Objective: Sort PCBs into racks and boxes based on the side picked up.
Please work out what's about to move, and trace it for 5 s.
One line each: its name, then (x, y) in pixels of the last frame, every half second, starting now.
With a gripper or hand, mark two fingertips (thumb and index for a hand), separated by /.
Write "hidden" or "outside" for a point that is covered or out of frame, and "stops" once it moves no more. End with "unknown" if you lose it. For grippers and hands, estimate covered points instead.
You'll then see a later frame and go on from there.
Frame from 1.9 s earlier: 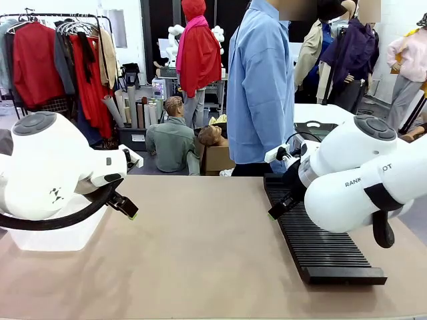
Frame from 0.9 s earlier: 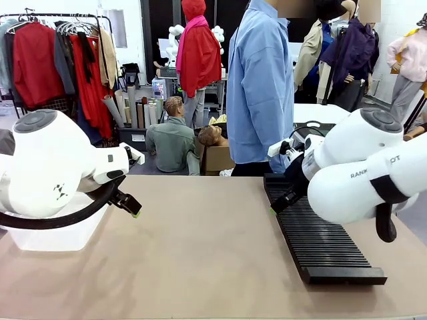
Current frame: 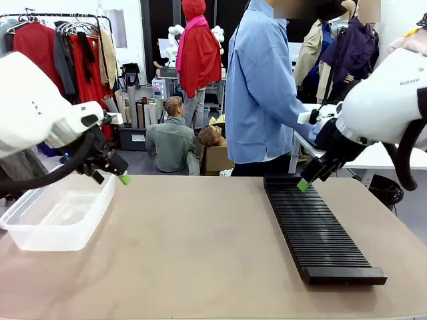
black tray: (318, 132) (320, 129) (288, 127) (257, 135) (226, 143) (195, 151) (199, 152) (202, 154) (205, 155) stops
large green circuit board: hidden (323, 133) (278, 130) (245, 137) (212, 144) (179, 151) (182, 148) (185, 145) (192, 142) (205, 140) (206, 142)
dark green circuit board: hidden (320, 123) (294, 125) (267, 134) (240, 143) (213, 151) (217, 153) (220, 154) (223, 155) (226, 155) (222, 156)
hand on the left: outside (327, 135)/(325, 143) (260, 129)/(257, 135) (238, 134)/(225, 140) (215, 138)/(193, 146) (193, 142)/(161, 151) (193, 141)/(171, 149) (192, 140)/(180, 147) (195, 138)/(191, 143) (205, 132)/(202, 137) (205, 134)/(202, 138)
hand on the right: outside (312, 112)/(307, 117) (312, 113)/(306, 119) (290, 123)/(284, 130) (267, 133)/(262, 141) (244, 143)/(240, 152) (248, 144)/(244, 154) (252, 146)/(247, 156) (256, 147)/(250, 157) (258, 147)/(252, 157) (254, 147)/(249, 157)
robot's left gripper: (126, 182)/(103, 181) (107, 156)/(86, 165) (82, 143)/(73, 162) (46, 132)/(47, 158) (37, 128)/(39, 154) stops
robot's right gripper: (322, 179)/(302, 186) (342, 170)/(322, 166) (360, 160)/(351, 141) (390, 159)/(391, 133) (402, 162)/(404, 135) stops

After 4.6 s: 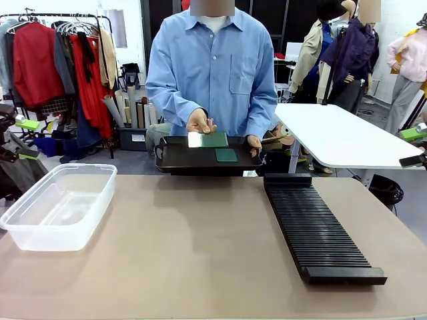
black tray: (208, 154) (204, 156) (202, 158) stops
large green circuit board: (208, 139) (206, 143) (204, 145) (204, 147) (204, 148) (208, 149) (210, 150) (213, 149) (216, 150) (218, 152) (220, 156)
dark green circuit board: (226, 155) (221, 156) (219, 158) (219, 159) (220, 159) (222, 160) stops
hand on the left: (207, 131)/(204, 136) (205, 135)/(202, 139) (202, 137)/(201, 141) (202, 139)/(200, 143) (203, 140)/(201, 144) (208, 140)/(204, 144) (209, 141)/(206, 145) (212, 141)/(208, 145) (215, 142)/(210, 146) (218, 144)/(212, 147) (219, 148)/(213, 151)
hand on the right: (258, 147)/(253, 157) (253, 147)/(248, 157) (250, 148)/(246, 158) (251, 149)/(246, 159) (252, 151)/(247, 159) (256, 153)/(250, 162) (255, 155)/(250, 165) (255, 154)/(250, 164) outside outside outside
robot's right gripper: (401, 164)/(402, 136) (401, 164)/(402, 136) (398, 166)/(399, 138) (368, 174)/(368, 146) (334, 176)/(335, 149) (300, 174)/(298, 150) (278, 167)/(277, 145) (256, 169)/(256, 148) (244, 161)/(246, 140) (230, 163)/(232, 142) (227, 159)/(230, 139)

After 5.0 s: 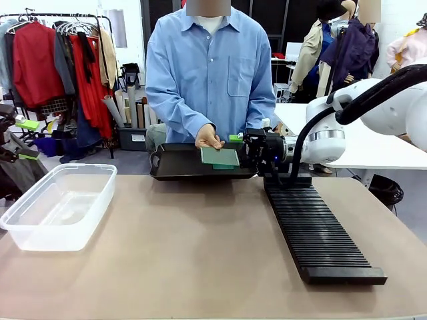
black tray: (204, 161) (203, 161) (202, 161) (202, 162) (201, 162) (199, 162) (196, 163) (191, 163) (189, 163) (190, 162) (193, 161)
dark green circuit board: (223, 163) (223, 163) (222, 162) (222, 162) (220, 162) (219, 163) (214, 163) (210, 163) (209, 163) (209, 163) (213, 162)
hand on the left: (219, 148)/(213, 151) (218, 148)/(211, 151) (216, 145)/(210, 148) (215, 145)/(209, 149) (216, 147)/(209, 150) (206, 144)/(204, 150) (178, 146)/(180, 156) (140, 161)/(141, 170) (137, 159)/(139, 169) (139, 159)/(141, 167) (143, 158)/(145, 167)
robot's right gripper: (227, 159)/(230, 139) (224, 156)/(226, 140) (223, 152)/(224, 147) (223, 153)/(223, 153) stops

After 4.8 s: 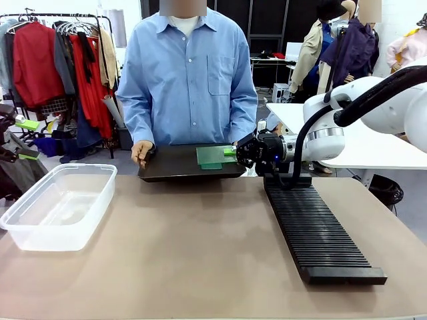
black tray: (192, 162) (194, 161) (196, 160) (197, 159) (198, 158) stops
large green circuit board: (217, 155) (223, 149) (251, 147) (274, 149) (288, 156) (301, 162) (305, 172) (307, 181) (307, 187) stops
dark green circuit board: (211, 163) (214, 162) (215, 161) (216, 161) (217, 160) (218, 160) stops
hand on the left: (141, 159)/(144, 167) (145, 156)/(147, 165) (146, 155)/(148, 164) (147, 153)/(148, 163) (148, 152)/(149, 162) stops
hand on the right: (241, 153)/(240, 162) (244, 154)/(242, 164) (247, 153)/(243, 163) (248, 153)/(243, 162) (249, 152)/(244, 162) (251, 152)/(246, 161) stops
robot's right gripper: (224, 154)/(224, 153) (232, 148)/(232, 147) (257, 147)/(257, 146) (281, 149)/(281, 148) (300, 156)/(300, 155) (309, 162)/(310, 162) (313, 170)/(313, 170) (314, 182)/(315, 182) (314, 188)/(314, 188) stops

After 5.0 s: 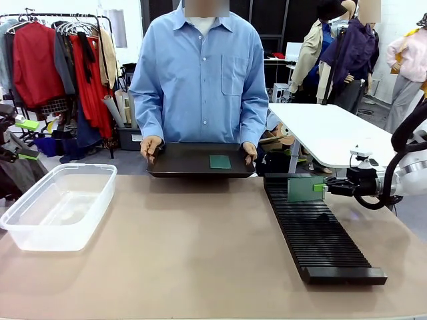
robot's right gripper: (314, 188)/(314, 188) (314, 189)/(314, 189) (310, 190)/(310, 190) (309, 191)/(309, 191) (309, 192)/(309, 193) (308, 193)/(309, 193) (307, 193)/(308, 194) (308, 195)/(308, 195) (308, 195)/(308, 196) (309, 196)/(310, 197) (310, 192)/(317, 199)

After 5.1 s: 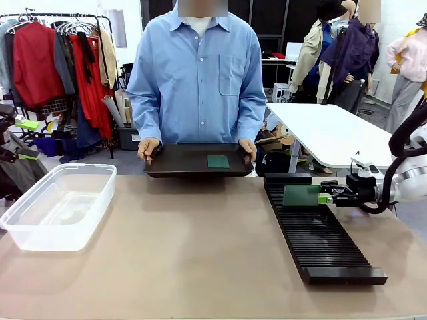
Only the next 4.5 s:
dark green circuit board: (218, 161) (220, 165) (222, 163) (223, 160) (222, 160) (220, 159) (221, 155) (214, 148) (207, 137) (195, 152)
hand on the right: (250, 151)/(246, 163) (223, 156)/(236, 163) (216, 156)/(232, 160) (219, 153)/(229, 156) (218, 151)/(226, 153) (218, 150)/(225, 153) (218, 147)/(225, 149) (211, 140)/(220, 143) (203, 130)/(211, 133) (193, 139)/(202, 142)
robot's right gripper: (311, 191)/(318, 199) (312, 189)/(323, 199) (312, 190)/(323, 200) (312, 190)/(323, 200) (312, 190)/(323, 200) (313, 168)/(325, 177) (316, 160)/(330, 160) (324, 168)/(337, 151) (324, 167)/(334, 147) (325, 168)/(334, 148)

